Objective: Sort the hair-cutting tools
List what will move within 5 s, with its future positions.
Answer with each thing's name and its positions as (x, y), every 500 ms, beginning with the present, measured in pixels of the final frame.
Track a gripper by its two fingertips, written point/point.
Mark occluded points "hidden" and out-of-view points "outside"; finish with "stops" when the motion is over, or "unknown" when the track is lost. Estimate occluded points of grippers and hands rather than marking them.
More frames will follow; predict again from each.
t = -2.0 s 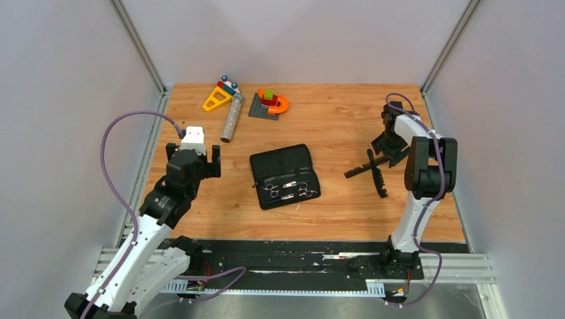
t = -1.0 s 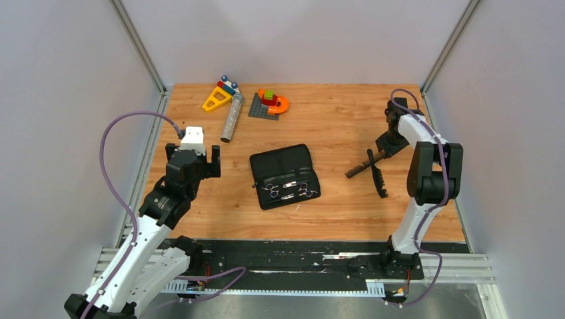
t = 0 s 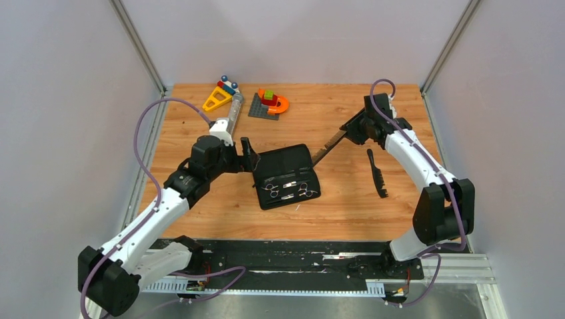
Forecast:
straight dark comb: (329, 147) (320, 137) (315, 133) (314, 133) (295, 131) (270, 147) (257, 168) (257, 177) (259, 174) (261, 174) (266, 173)
robot's left gripper: (236, 155)/(259, 156) (276, 152)/(295, 154) (294, 148)/(304, 149) (299, 143)/(300, 143) (287, 140)/(287, 140) (248, 153)/(248, 153) (242, 175)/(242, 175) (242, 178)/(242, 178) (244, 174)/(244, 174) (247, 178)/(247, 178) (249, 176)/(249, 176)
robot's right gripper: (344, 128)/(348, 134) (335, 120)/(338, 127) (332, 114)/(334, 121) (330, 116)/(333, 123) (322, 116)/(329, 132) (318, 137)/(330, 143) (307, 149)/(318, 150) (306, 155)/(307, 155) stops

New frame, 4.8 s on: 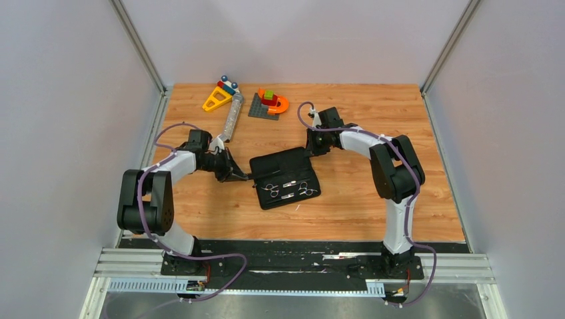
straight dark comb: (262, 174) (273, 171) (282, 169) stops
robot's left gripper: (248, 178)/(248, 178) (257, 175)/(257, 175) (264, 178)/(269, 175) (252, 179)/(267, 172) (246, 177)/(260, 172) (234, 172)/(253, 166) (189, 164)/(213, 156) (177, 167)/(203, 161) (174, 165)/(202, 159) stops
robot's right gripper: (306, 155)/(307, 155) (305, 155)/(306, 155) (304, 155)/(305, 155) (304, 155)/(305, 155) (304, 155)/(306, 155) (305, 148)/(319, 147) (365, 135)/(389, 146) (373, 149)/(389, 157) (370, 150)/(383, 155) (367, 153)/(378, 156) (359, 154)/(364, 154)

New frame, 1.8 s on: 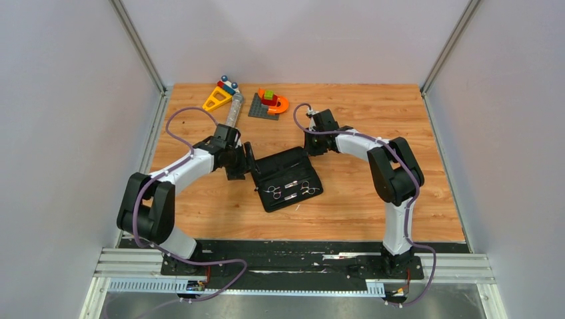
robot's left gripper: (246, 178)/(260, 172) (240, 172)/(257, 167) (201, 165)/(224, 157) (176, 165)/(203, 158) stops
robot's right gripper: (304, 155)/(306, 155) (303, 155)/(312, 154) (350, 131)/(374, 139) (374, 145)/(394, 156) (371, 146)/(385, 152) (366, 152)/(378, 156) (364, 153)/(372, 155) (350, 156)/(351, 156) (348, 158)/(357, 159) (351, 163)/(360, 164) (352, 164)/(356, 165)

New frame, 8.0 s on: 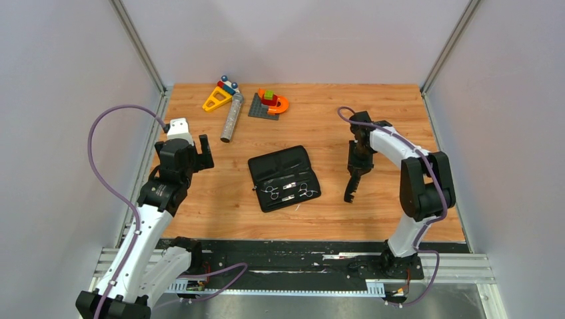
robot's right gripper: (353, 173)/(360, 174) (349, 196)/(364, 200) (343, 197)/(356, 201) (342, 197)/(353, 201) (341, 198)/(351, 202) (342, 199)/(349, 202) (342, 199)/(349, 202) (347, 199)/(350, 200) (342, 194)/(360, 202) (346, 184)/(364, 193) (346, 183)/(353, 187)

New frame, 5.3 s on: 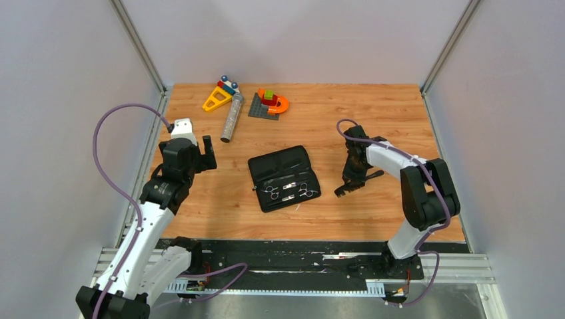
black comb with handle: (358, 183) (359, 184) (359, 185) (356, 188) (353, 192) stops
robot's right gripper: (347, 183)/(350, 184) (358, 182)/(369, 186) (361, 172)/(371, 177) (361, 171)/(364, 172) (355, 175)/(356, 175) (351, 166)/(362, 169) (349, 170)/(360, 172) (350, 171)/(359, 172) (350, 171)/(355, 171) (346, 167)/(348, 167) (345, 178)/(360, 180)

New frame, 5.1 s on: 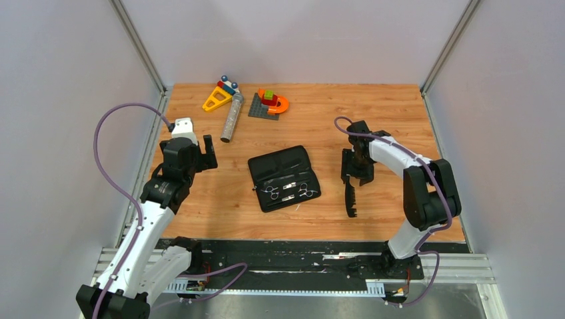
robot's right gripper: (345, 182)/(360, 183) (343, 186)/(356, 188) (343, 186)/(352, 187) (347, 185)/(351, 185) (347, 180)/(357, 180) (344, 196)/(359, 200) (340, 200)/(352, 203) (342, 199)/(350, 201) (344, 195)/(356, 198) (337, 202)/(351, 208) (336, 205)/(348, 210)

